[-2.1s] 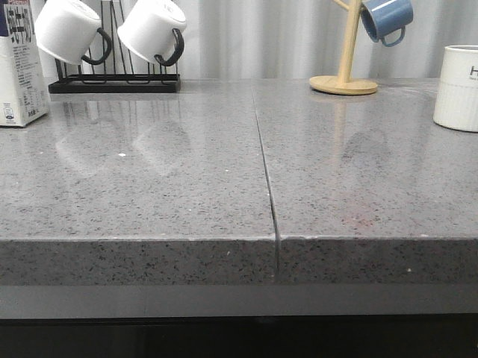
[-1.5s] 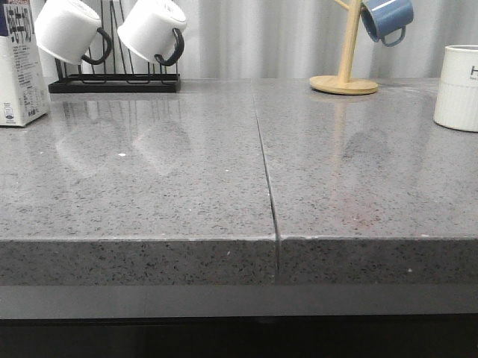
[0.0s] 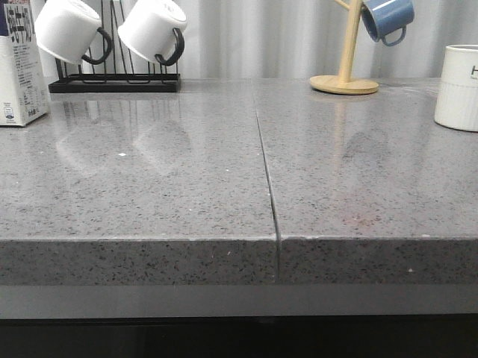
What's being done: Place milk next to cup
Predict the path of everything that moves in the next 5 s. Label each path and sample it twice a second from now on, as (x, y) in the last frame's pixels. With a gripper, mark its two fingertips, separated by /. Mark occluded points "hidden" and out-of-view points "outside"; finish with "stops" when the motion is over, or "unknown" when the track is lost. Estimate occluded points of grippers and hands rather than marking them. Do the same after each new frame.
white ribbed HOME mug: (474, 88) (474, 88) (473, 88) (442, 83) (366, 71) (285, 75) (274, 91) stops
robot's right gripper: outside outside outside outside (435, 57)/(437, 57) (308, 74)/(310, 74) (299, 83)/(308, 82) (298, 80)/(318, 80) (349, 69)/(363, 69) (463, 16)/(463, 16) outside

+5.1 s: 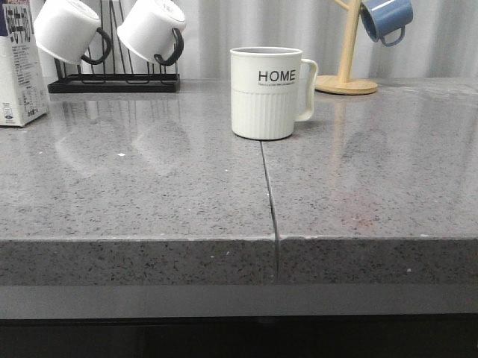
blue and white milk carton: (10, 55) (10, 55) (10, 55) (10, 55) (10, 55) (8, 53) (24, 26) (129, 22) (169, 36) (189, 52) (196, 58)
robot's left gripper: outside outside outside outside outside outside outside outside outside (164, 13)/(207, 7) (154, 19)/(204, 12)

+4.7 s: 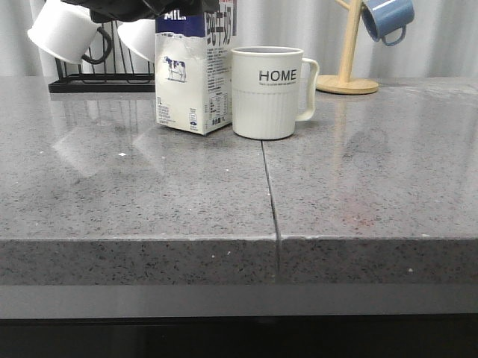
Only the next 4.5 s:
robot's left gripper: (161, 16)/(210, 9) (139, 11)/(190, 3) outside outside outside outside outside outside stops

